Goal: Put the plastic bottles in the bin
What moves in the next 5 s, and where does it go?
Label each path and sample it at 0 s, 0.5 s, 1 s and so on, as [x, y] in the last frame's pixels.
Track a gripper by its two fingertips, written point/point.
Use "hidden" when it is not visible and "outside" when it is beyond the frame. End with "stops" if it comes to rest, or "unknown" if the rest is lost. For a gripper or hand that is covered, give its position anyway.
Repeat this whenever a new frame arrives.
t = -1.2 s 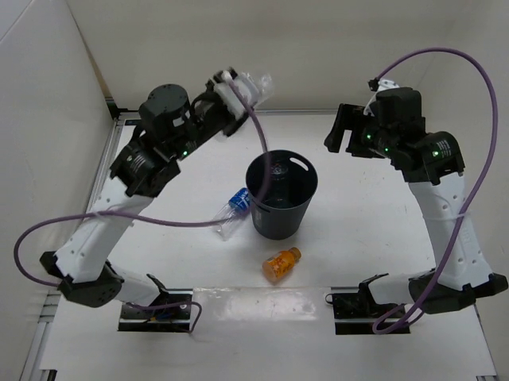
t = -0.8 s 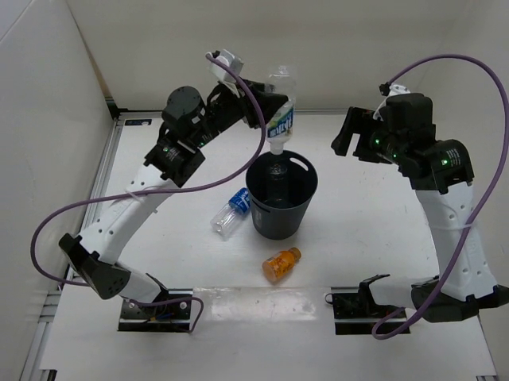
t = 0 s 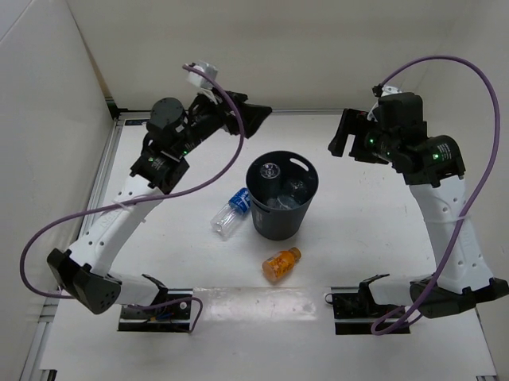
clear bottle with blue label: [232, 211] [232, 211] [234, 210] [235, 207] [219, 164] [228, 104] [282, 114] [297, 154] [297, 176] stops
dark grey bin: [281, 194] [281, 194] [281, 194] [288, 192] [288, 192] [288, 192] [288, 192] [289, 192] [289, 191] stops
robot's left gripper: [247, 95]/[269, 106] [199, 156]/[223, 159] [214, 200]/[235, 205] [220, 209]/[240, 214] [208, 192]/[220, 192] [214, 86]/[227, 88] [286, 129]/[294, 134] [289, 153]/[300, 163] [265, 138]/[279, 153] [249, 215]/[257, 241] [267, 237]/[273, 260]
robot's right gripper: [331, 146]/[361, 150] [331, 145]/[361, 150] [332, 145]/[362, 150] [343, 147]/[373, 155] [346, 151]/[375, 160] [337, 150]/[365, 158] [339, 154]/[366, 162] [337, 157]/[364, 166] [336, 157]/[364, 166] stops

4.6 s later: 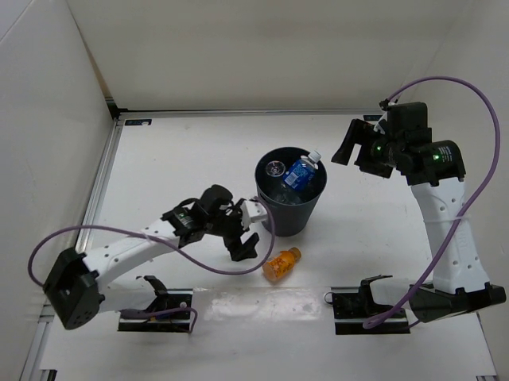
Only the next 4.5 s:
orange bottle: [281, 264] [281, 264] [282, 263] [283, 261] [269, 257] [271, 216] [291, 170] [287, 171] stops
robot's left gripper: [250, 231]/[257, 255] [270, 238]/[275, 260] [278, 245]/[284, 266] [276, 254]/[284, 274] [258, 258]/[263, 276] [245, 215]/[250, 239] [281, 169]/[289, 187] [266, 146]/[282, 170] [181, 139]/[211, 147] [134, 190]/[163, 182]
robot's right gripper: [334, 158]/[361, 167] [335, 163]/[363, 172] [336, 169]/[363, 177] [328, 173]/[356, 180] [328, 174]/[355, 181] [329, 172]/[356, 181] [334, 171]/[362, 179] [342, 172]/[372, 178] [347, 166]/[380, 171] [338, 176]/[371, 175]

